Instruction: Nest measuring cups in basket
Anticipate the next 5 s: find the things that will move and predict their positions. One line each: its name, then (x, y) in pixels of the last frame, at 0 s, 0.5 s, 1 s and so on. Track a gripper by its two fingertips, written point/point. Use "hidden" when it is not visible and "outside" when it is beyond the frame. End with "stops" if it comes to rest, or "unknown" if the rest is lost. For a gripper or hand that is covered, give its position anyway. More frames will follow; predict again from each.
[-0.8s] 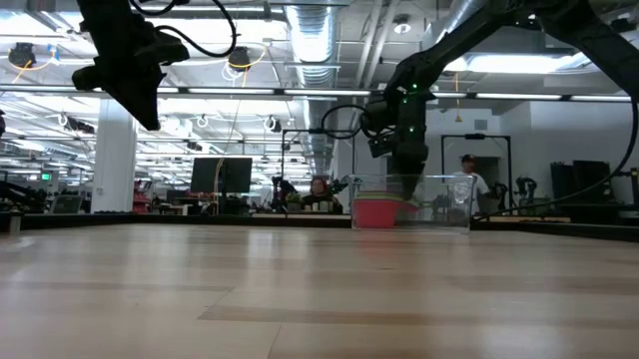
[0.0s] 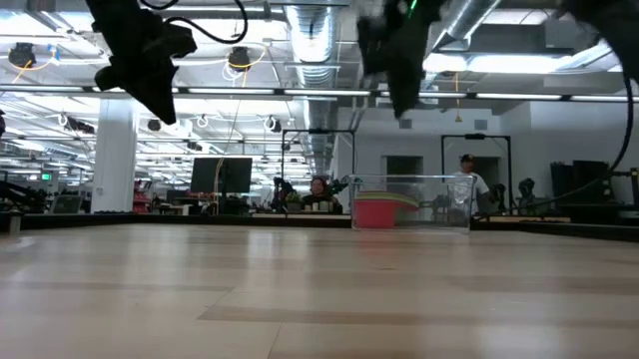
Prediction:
robot's left gripper: (170, 125)/(170, 125) (174, 124)/(174, 124) (174, 124)/(174, 124) (174, 124)/(174, 124) (176, 122)/(176, 122) (151, 128)/(151, 128) (190, 80)/(190, 80) (189, 54)/(189, 54) (192, 65)/(192, 65) stops
robot's right gripper: (399, 119)/(399, 119) (446, 156)/(446, 156) (453, 201)/(453, 201) (457, 180)/(457, 180) (451, 117)/(451, 118) (462, 50)/(461, 55) (481, 5)/(476, 11) (506, 22)/(500, 28) (511, 45)/(505, 51) (499, 80)/(495, 84) (491, 97)/(488, 102)

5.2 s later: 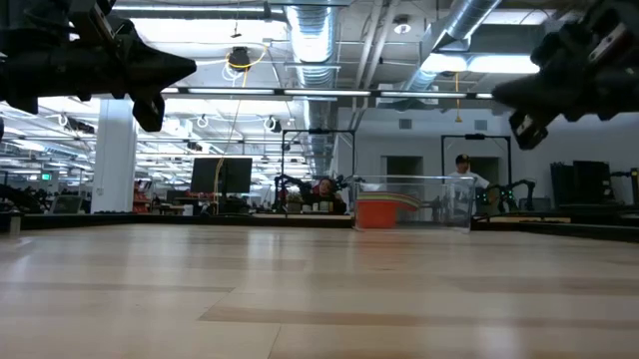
robot's left gripper: (196, 69)/(196, 69) (197, 72)/(197, 72) (195, 69)/(195, 69) (183, 66)/(183, 66) (173, 82)/(173, 82) (170, 94)/(170, 94) stops
robot's right gripper: (497, 85)/(493, 90) (504, 116)/(501, 120) (509, 93)/(506, 97) stops

